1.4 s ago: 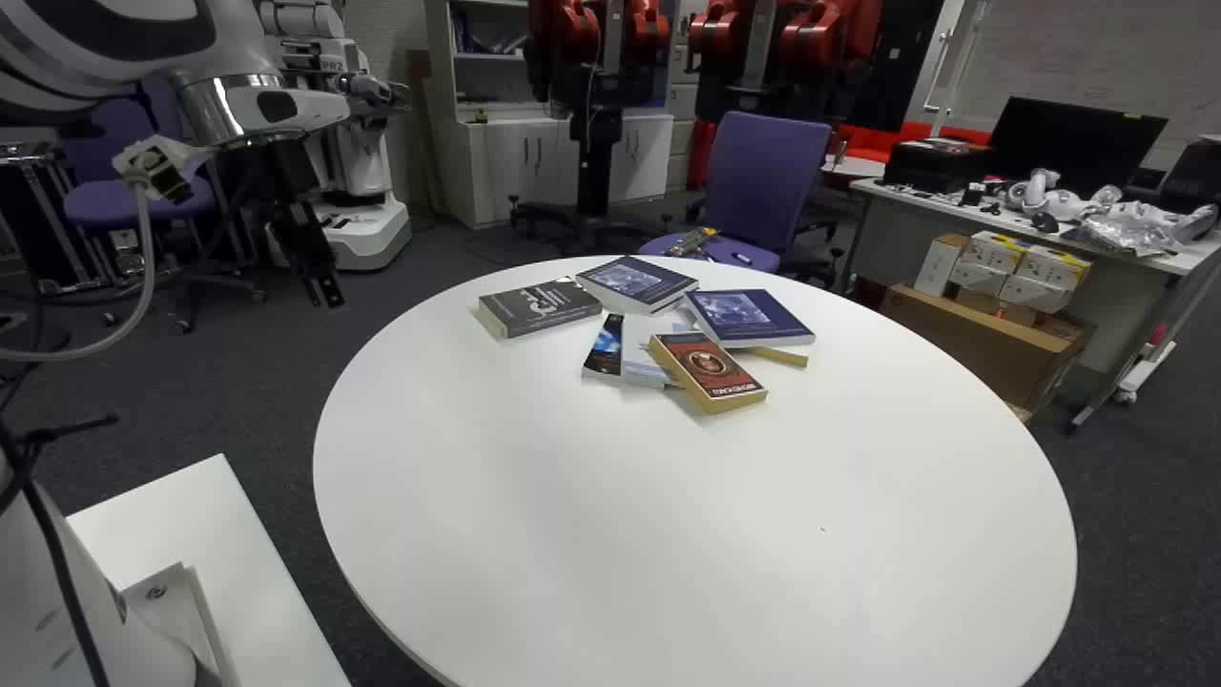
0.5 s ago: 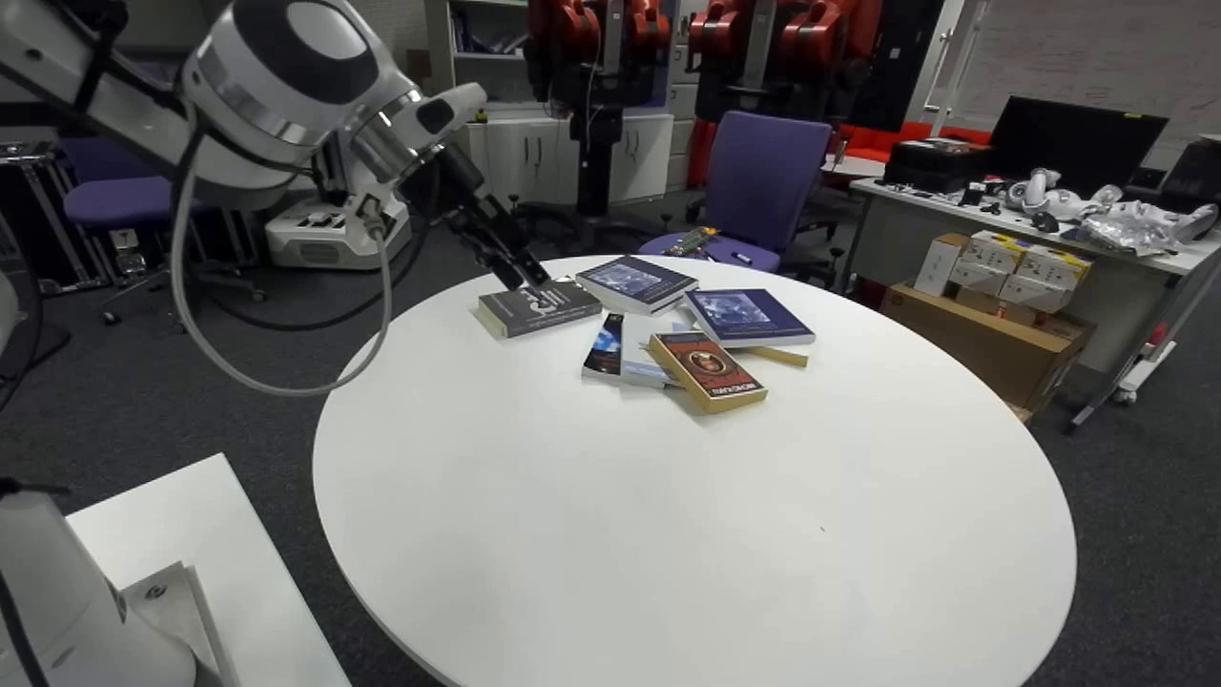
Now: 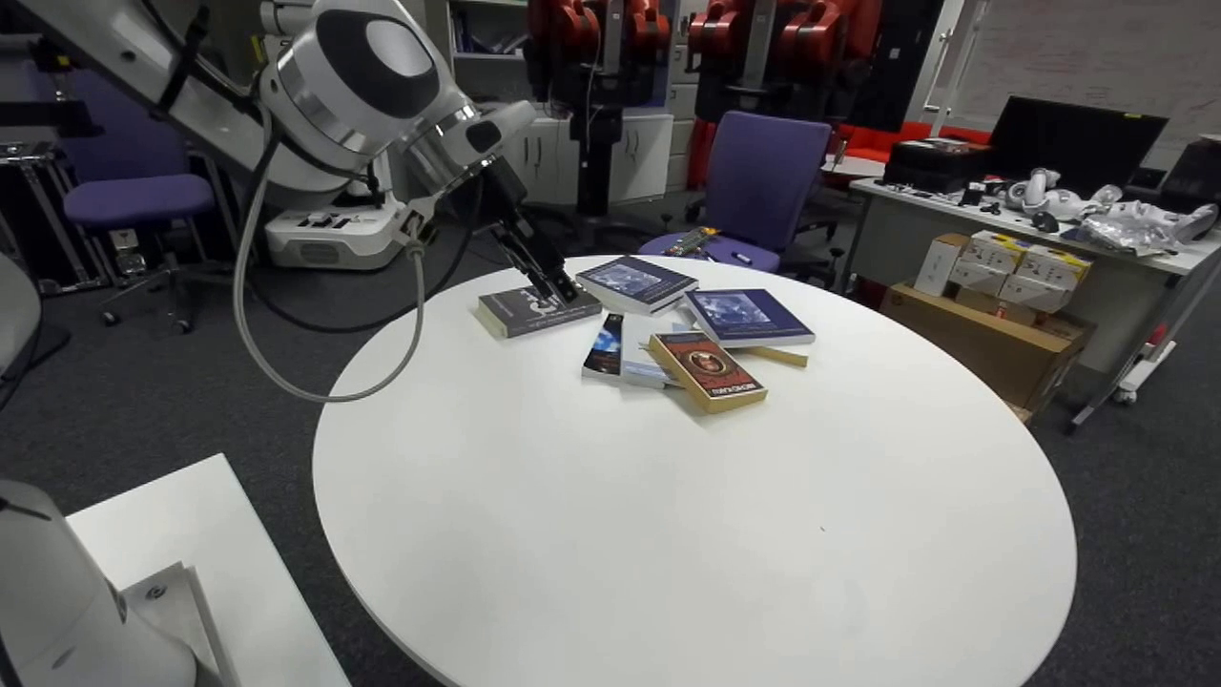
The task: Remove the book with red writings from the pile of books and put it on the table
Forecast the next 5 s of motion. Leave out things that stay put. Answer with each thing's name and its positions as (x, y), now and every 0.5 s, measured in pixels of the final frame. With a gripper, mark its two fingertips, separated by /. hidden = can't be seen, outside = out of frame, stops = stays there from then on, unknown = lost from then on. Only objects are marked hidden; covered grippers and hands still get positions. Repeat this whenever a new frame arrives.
gripper: (577, 302)/(554, 294) (573, 302)/(556, 291) (625, 284)/(607, 278) (640, 340)/(625, 314) (662, 361)/(654, 326) (665, 352)/(657, 318) (662, 350)/(668, 316) (684, 344)/(704, 312) (698, 361)/(723, 331) (690, 373)/(714, 343) (691, 383)/(714, 353)

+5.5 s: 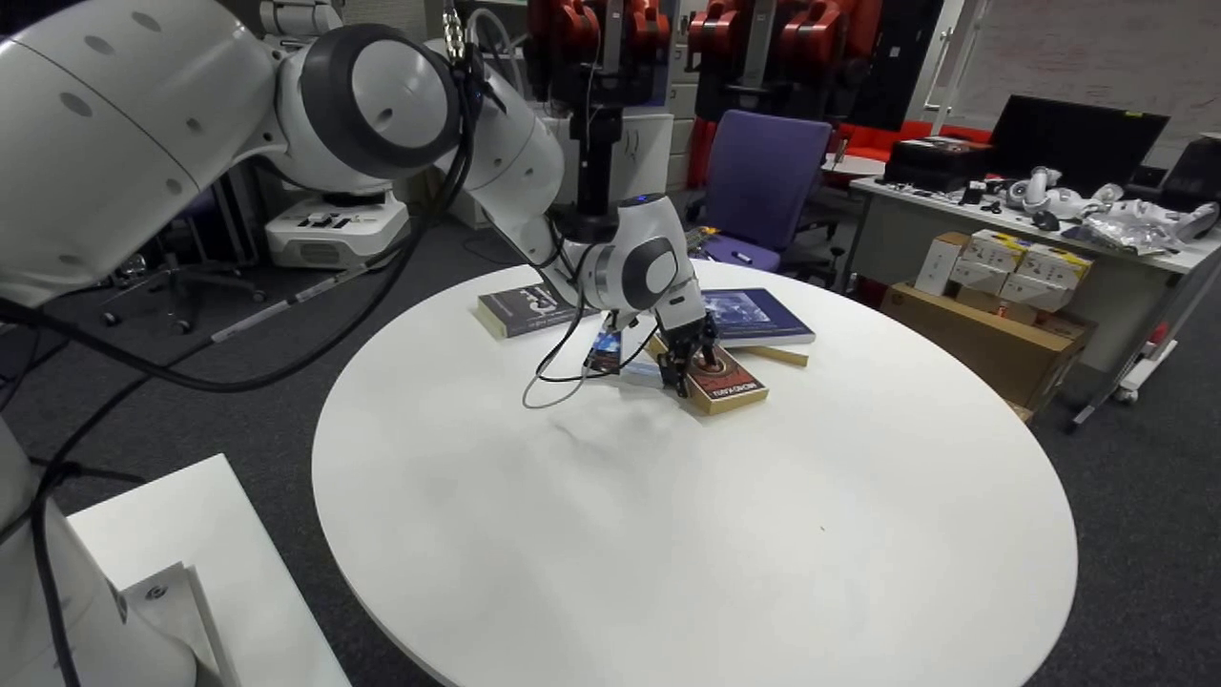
gripper: (688, 396)/(711, 365) (688, 395)/(712, 366) (706, 388)/(718, 373) (714, 382)/(720, 374) (714, 372)/(721, 364) (721, 349)/(727, 340) (705, 343)/(711, 334) (692, 349)/(707, 326) (680, 361)/(702, 331) (696, 366)/(719, 331) (698, 388)/(723, 352)

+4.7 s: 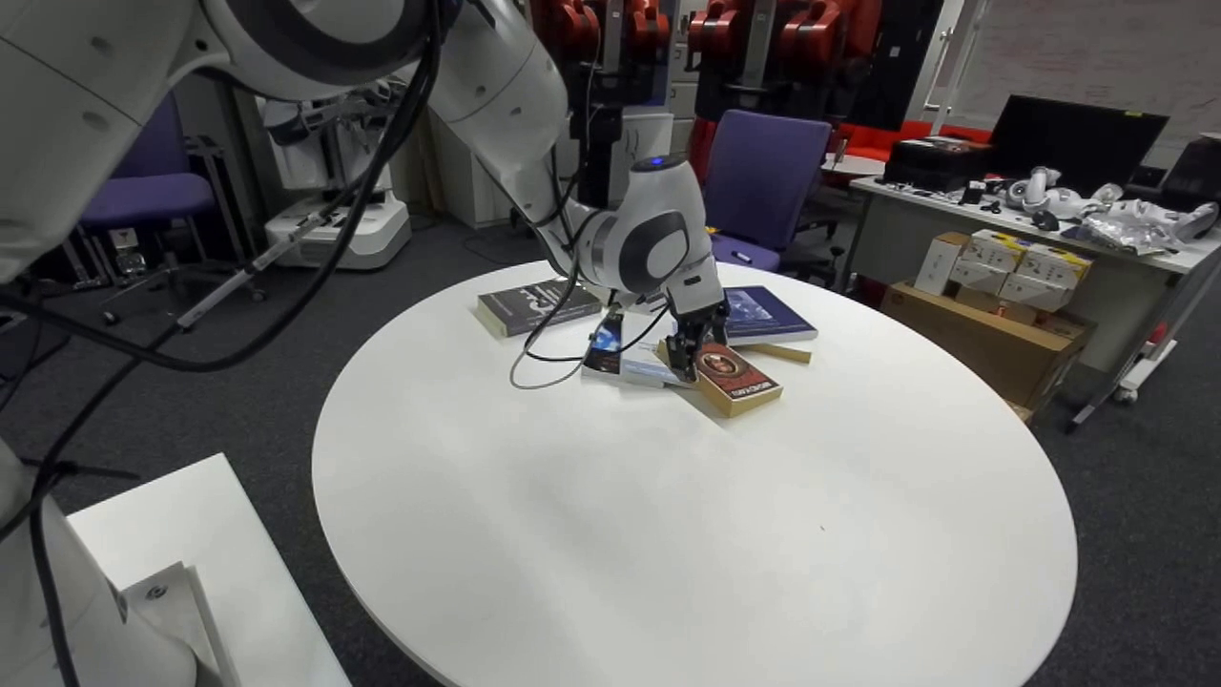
red paperback book: (719, 374) (719, 374) (719, 374) (719, 374) (722, 371) (724, 365) (718, 352) (703, 335) (669, 332) (643, 346) (644, 398)
gripper: (696, 379)/(721, 344) (703, 386)/(728, 349) (698, 392)/(724, 356) (693, 393)/(716, 362) (709, 385)/(719, 373) (716, 377)/(723, 368) (713, 348)/(721, 339) (708, 329)/(716, 319) (675, 319)/(683, 309) (646, 337)/(654, 328) (625, 379)/(633, 370)

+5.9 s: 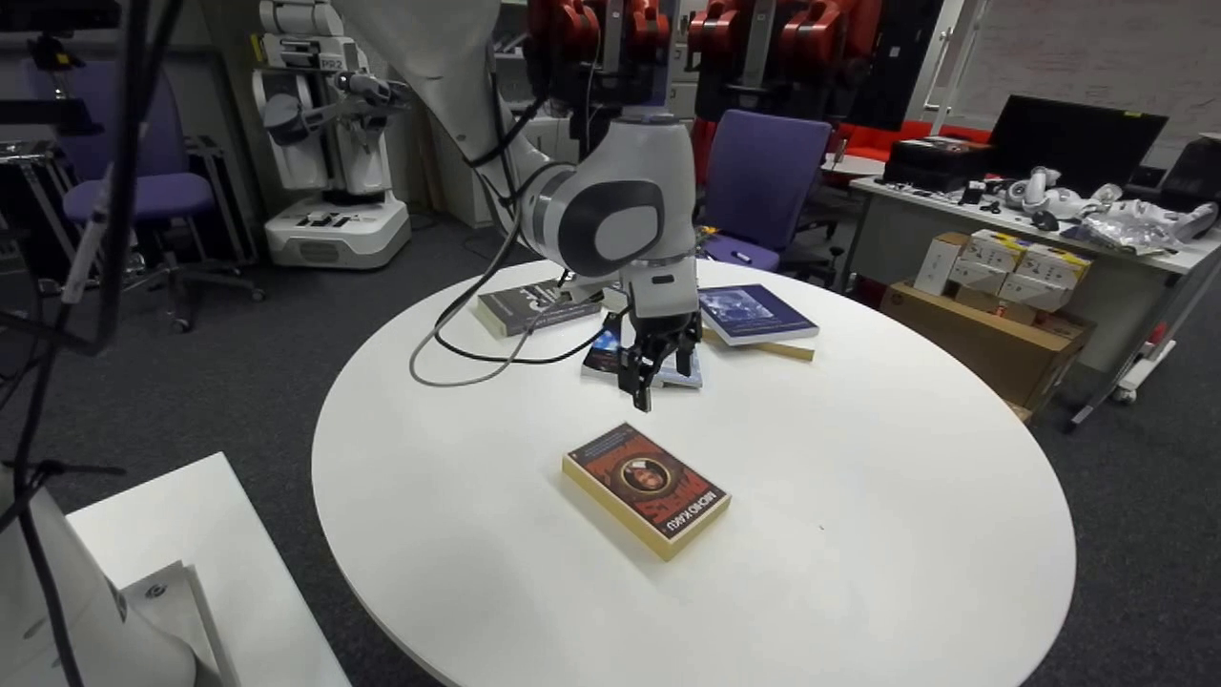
gripper: (648, 411)/(684, 378) (653, 440)/(691, 411) (647, 450)/(686, 427) (648, 457)/(686, 433) (645, 459)/(684, 436) (639, 473)/(677, 451) (635, 471)/(673, 448) (622, 471)/(659, 448) (606, 471)/(643, 448) (619, 468)/(656, 442) (631, 412)/(662, 381)

